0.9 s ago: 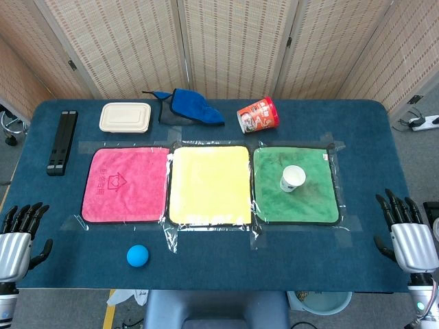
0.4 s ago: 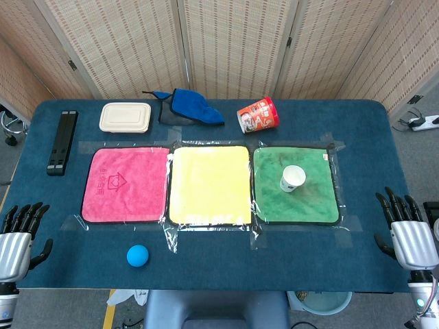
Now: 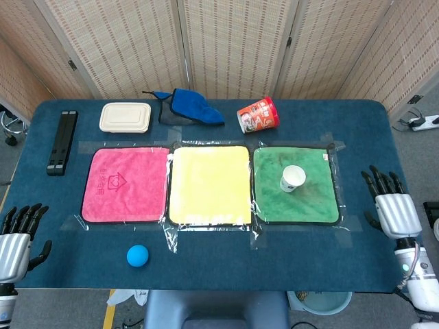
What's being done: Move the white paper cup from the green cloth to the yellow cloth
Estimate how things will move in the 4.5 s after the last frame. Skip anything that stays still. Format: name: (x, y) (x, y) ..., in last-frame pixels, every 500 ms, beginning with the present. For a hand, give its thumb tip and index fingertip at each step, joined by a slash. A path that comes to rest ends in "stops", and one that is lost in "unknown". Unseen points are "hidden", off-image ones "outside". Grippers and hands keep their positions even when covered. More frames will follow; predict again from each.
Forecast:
white paper cup: (292, 178) (292, 178) (292, 178) (275, 180) (255, 189) (249, 191) (248, 191) (231, 186) (221, 185) (220, 184)
left robot hand: (49, 241)/(47, 207) (45, 243)/(42, 209) (43, 244)/(40, 210) (40, 246)/(38, 211) (36, 248)/(32, 214) (39, 249)/(35, 215) (40, 250)/(37, 216) (37, 252)/(33, 218) (35, 251)/(32, 218) (42, 247)/(39, 213)
right robot hand: (366, 212)/(362, 172) (334, 192)/(325, 156) (316, 182)/(309, 144) (293, 176)/(284, 138) (266, 173)/(252, 134) (274, 179)/(259, 141) (266, 190)/(250, 154) (243, 188)/(226, 154) (234, 183)/(216, 147) (281, 187)/(265, 146)

